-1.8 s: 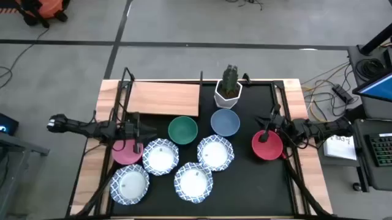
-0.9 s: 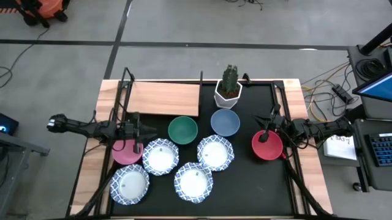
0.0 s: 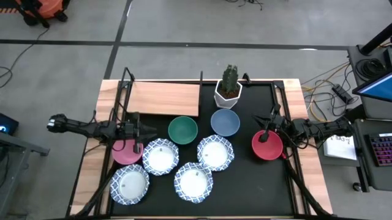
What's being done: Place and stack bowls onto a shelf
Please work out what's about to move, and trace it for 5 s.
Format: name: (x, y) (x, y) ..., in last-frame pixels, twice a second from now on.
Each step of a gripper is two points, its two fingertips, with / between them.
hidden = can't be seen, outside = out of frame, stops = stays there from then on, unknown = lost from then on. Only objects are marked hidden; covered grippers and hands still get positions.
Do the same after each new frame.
left gripper: (157, 129)/(156, 135) (157, 129)/(156, 135) (152, 123)/(152, 129) (146, 118)/(146, 124) (149, 120)/(149, 124) (143, 117)/(143, 120) (134, 112)/(135, 115) (130, 109)/(131, 111) stops
right gripper: (253, 115)/(255, 120) (253, 114)/(254, 118) (255, 112)/(256, 115) (249, 114)/(249, 116) (229, 119)/(230, 121) (217, 127)/(218, 130) (207, 134)/(209, 139) (199, 136)/(203, 143) (201, 137)/(206, 145) (204, 139)/(207, 143) (206, 138)/(208, 141)

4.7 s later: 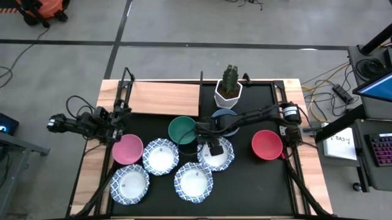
blue patterned white dish: (216, 153) (216, 151) (217, 150) (213, 145) (173, 124) (163, 98) (163, 95) (166, 95) (167, 94) (169, 93) (171, 93)
left gripper: (130, 109)/(132, 111) (130, 109)/(132, 111) (130, 109)/(132, 111) (130, 109)/(131, 111) (124, 107)/(125, 109) stops
right gripper: (205, 139)/(207, 142) (206, 137)/(208, 140) (207, 135)/(209, 138) (206, 127)/(208, 130) (182, 109)/(183, 111) (175, 87)/(176, 89) (176, 86)/(177, 88) (177, 87)/(178, 89) (178, 87)/(179, 90) stops

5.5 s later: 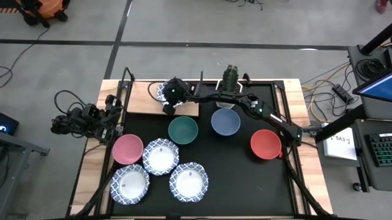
blue patterned white dish: (172, 94) (171, 95) (171, 97) (170, 97) (168, 97) (163, 98) (151, 97) (147, 96) stops
left gripper: (121, 106)/(123, 109) (124, 107)/(125, 109) (140, 108)/(141, 111) (162, 107)/(162, 109) (167, 96)/(168, 99) (169, 88)/(169, 90) (158, 86)/(158, 89) (155, 85)/(155, 89) (162, 99)/(162, 107) (170, 119)/(170, 126) (173, 117)/(175, 122)
right gripper: (181, 89)/(176, 94) (176, 90)/(171, 94) (183, 95)/(180, 100) (199, 112)/(198, 118) (209, 123)/(210, 127) (217, 131)/(219, 135) (216, 131)/(218, 135) (217, 132)/(219, 136) (221, 135)/(223, 139) (227, 135)/(228, 139) (227, 135)/(229, 139)

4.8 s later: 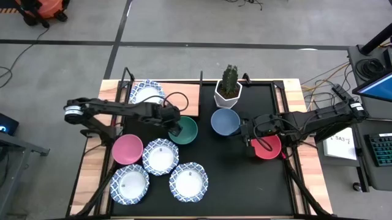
green bowl: (183, 130) (183, 124) (184, 118) (183, 110) (182, 100) (180, 93) stops
left gripper: (173, 119)/(175, 125) (173, 113)/(175, 117) (174, 106)/(176, 109) (173, 99)/(175, 101) (172, 90)/(174, 92) (171, 83)/(173, 85) (170, 82)/(173, 86) (168, 82)/(174, 87) (165, 93)/(167, 99) (153, 135)/(146, 140) (148, 144)/(141, 145)

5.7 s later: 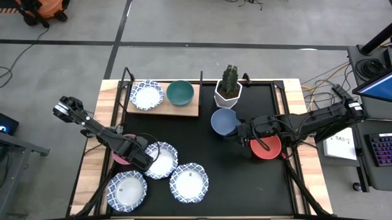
pink bowl: (127, 149) (126, 148) (139, 133) (160, 108) (178, 88) (178, 87) (180, 89) stops
left gripper: (141, 155)/(132, 151) (139, 153)/(134, 151) (147, 139)/(145, 138) (162, 117)/(161, 115) (175, 99)/(175, 97) (178, 97)/(178, 95) (180, 99)/(178, 94) (177, 93)/(174, 86) (185, 89)/(183, 85) (192, 93)/(190, 91) (190, 91)/(189, 88)

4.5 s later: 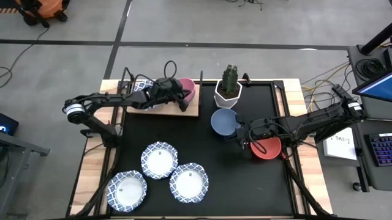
left gripper: (192, 93)/(190, 91) (190, 91)/(189, 88) (193, 85)/(192, 82) (197, 86)/(196, 84) (188, 89)/(187, 87) (165, 125)/(163, 125) (154, 140)/(148, 143) (155, 141)/(150, 148) (156, 143)/(154, 148) (155, 142)/(155, 144) (156, 138)/(156, 141)

